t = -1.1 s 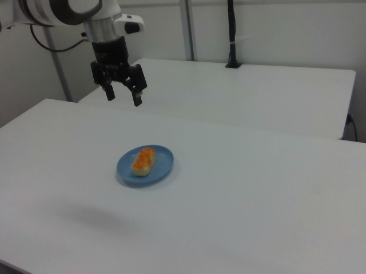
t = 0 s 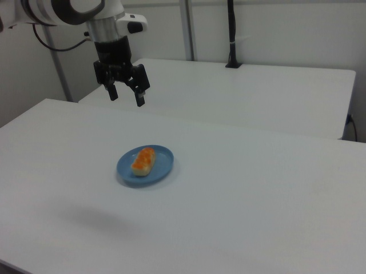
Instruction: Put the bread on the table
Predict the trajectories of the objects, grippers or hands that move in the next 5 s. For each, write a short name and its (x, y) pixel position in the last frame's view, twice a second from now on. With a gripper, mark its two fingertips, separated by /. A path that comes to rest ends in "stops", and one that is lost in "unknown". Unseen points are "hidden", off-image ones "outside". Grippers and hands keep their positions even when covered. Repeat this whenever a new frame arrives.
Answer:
orange-topped bread loaf: (144, 162) (144, 162) (144, 162) (144, 162) (144, 162) (143, 162) (143, 162) (149, 162) (167, 160) (186, 158) (195, 167)
gripper: (141, 104)/(117, 99) (141, 106)/(117, 101) (160, 122)/(137, 117) (170, 138)/(148, 134) (174, 155)/(152, 151) (160, 155)/(139, 152) (152, 159)/(132, 156) (151, 166)/(139, 164) (154, 157)/(148, 156) (190, 162)/(183, 162) (198, 170)/(190, 170)

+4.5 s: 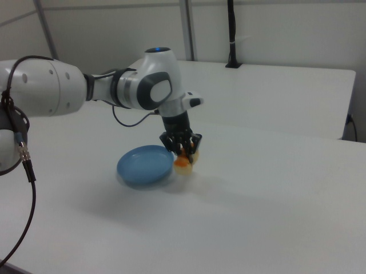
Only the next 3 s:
orange-topped bread loaf: (186, 158) (195, 167) (202, 176) stops
gripper: (191, 162)/(183, 162) (198, 170)/(190, 170) (209, 179)/(198, 177) (215, 169)/(191, 167) (173, 128)/(151, 125) (133, 107)/(111, 104) (129, 103)/(107, 99)

